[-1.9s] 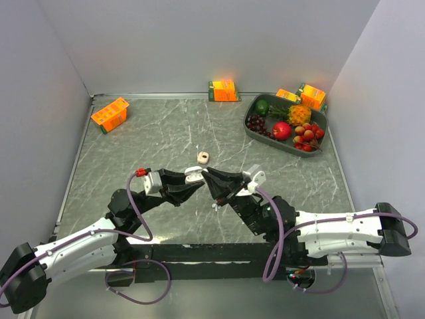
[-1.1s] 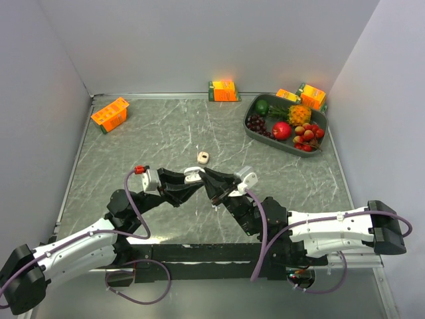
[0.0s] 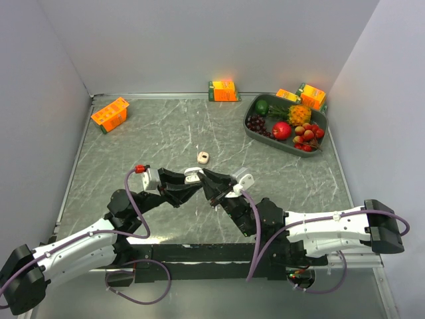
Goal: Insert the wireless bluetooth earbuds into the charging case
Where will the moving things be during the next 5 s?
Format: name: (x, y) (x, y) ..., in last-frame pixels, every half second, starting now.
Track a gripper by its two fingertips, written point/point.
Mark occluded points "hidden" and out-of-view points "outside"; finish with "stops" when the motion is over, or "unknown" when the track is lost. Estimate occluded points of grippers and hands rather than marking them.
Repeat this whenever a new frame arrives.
white charging case: (193, 175) (193, 174) (193, 173) (192, 173) (191, 173) (190, 174) (190, 174) (189, 175) (189, 175) (183, 175) (183, 176)
white earbud: (197, 174) (198, 175) (197, 175) (197, 175) (196, 175) (195, 175) (195, 175) (194, 176) (194, 176) (189, 175) (189, 176)
robot's left gripper: (201, 176)/(203, 182) (200, 175)/(203, 181) (200, 175)/(203, 181) (199, 174)/(202, 180) (199, 174)/(201, 181) (198, 175)/(200, 181) (197, 175)/(200, 182) (197, 176)/(200, 183) (198, 177)/(200, 183) (192, 175)/(195, 181) (191, 176)/(194, 182)
robot's right gripper: (198, 172)/(202, 169) (194, 179)/(202, 173) (196, 175)/(214, 163) (206, 170)/(221, 161) (202, 180)/(217, 170) (198, 178)/(214, 168) (201, 177)/(217, 165) (198, 178)/(215, 166) (193, 176)/(211, 164) (218, 162)/(237, 154) (209, 182)/(227, 171)

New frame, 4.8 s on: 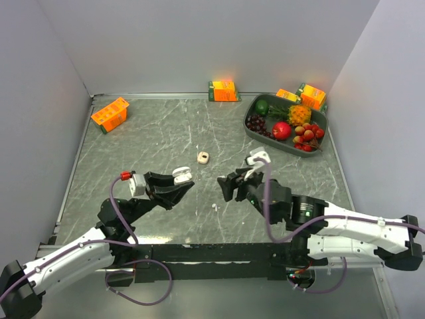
white charging case: (182, 175) (184, 176) (185, 177) (185, 177) (185, 177) (186, 177) (186, 177) (180, 179) (173, 182) stops
white earbud: (188, 176) (189, 177) (190, 177) (190, 177) (189, 177) (190, 178) (190, 178) (184, 180) (177, 182) stops
robot's left gripper: (190, 175)/(193, 181) (191, 177)/(194, 183) (193, 178)/(196, 184) (193, 178)/(196, 184) (192, 178)/(195, 184) (194, 178)/(197, 184) (194, 178)/(196, 184) (184, 179)/(187, 185) (181, 182)/(184, 188) stops
robot's right gripper: (218, 178)/(235, 170) (200, 176)/(219, 165) (196, 176)/(214, 164) (192, 177)/(210, 164) (197, 174)/(216, 161) (188, 178)/(207, 164) (191, 175)/(209, 162) (213, 187)/(229, 180) (210, 205)/(220, 201) stops

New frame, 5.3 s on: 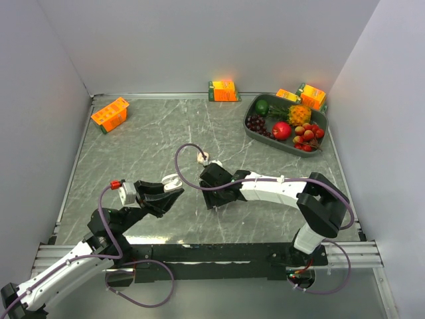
white charging case: (172, 182) (173, 182) (176, 183) (180, 183) stops
white earbud: (177, 182) (178, 182) (180, 183) (184, 184) (185, 184) hidden hidden hidden hidden (184, 186) (184, 186)
robot's left gripper: (180, 182)/(183, 188) (180, 182)/(183, 188) (183, 183)/(186, 188) (190, 185)/(193, 190) stops
robot's right gripper: (208, 205)/(220, 201) (209, 197)/(221, 193) (208, 178)/(221, 172) (190, 178)/(201, 171) (183, 181)/(195, 173) (182, 185)/(192, 178) (182, 184)/(190, 178) (185, 183)/(188, 181) (182, 184)/(190, 178) (184, 182)/(189, 179) (185, 182)/(189, 179)

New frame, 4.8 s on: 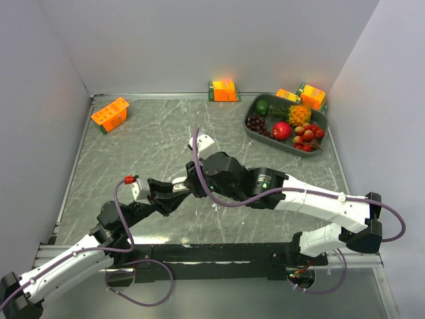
robot's right gripper: (185, 182)/(189, 179) (185, 182)/(189, 179) (186, 181)/(189, 178) (186, 180)/(189, 178) (192, 171)/(195, 169) (185, 173)/(188, 171) (179, 183)/(181, 181) (179, 187)/(181, 185) (181, 183)/(184, 180) (181, 185)/(183, 182) (180, 188)/(182, 185)

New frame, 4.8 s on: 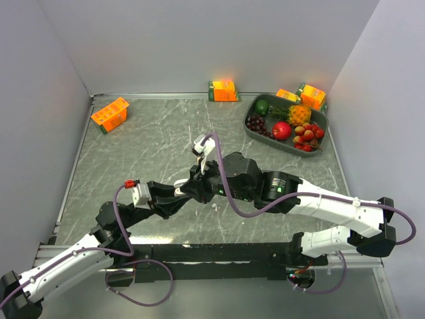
robot's right gripper: (181, 188)/(183, 185) (179, 188)/(181, 186) (178, 189)/(181, 186) (176, 192)/(185, 183) (180, 186)/(190, 176) (187, 191)/(192, 186) (185, 193)/(190, 187) (185, 192)/(190, 187) (184, 192)/(190, 186) (184, 191)/(191, 184) (190, 184)/(190, 184)

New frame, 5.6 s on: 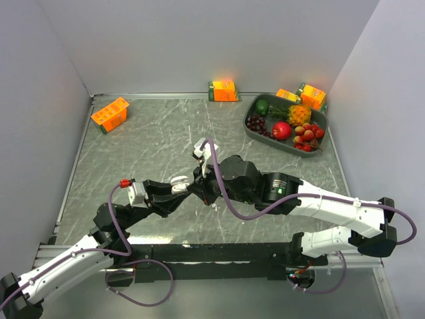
robot's right gripper: (188, 187)/(188, 187) (186, 187)/(186, 187) (183, 185)/(183, 185) (180, 186)/(180, 186) (188, 178)/(188, 178) (185, 183)/(185, 183) (181, 185)/(181, 185) (190, 184)/(193, 180) (215, 208)/(221, 205) (211, 205)/(218, 203) (212, 205)/(220, 203)

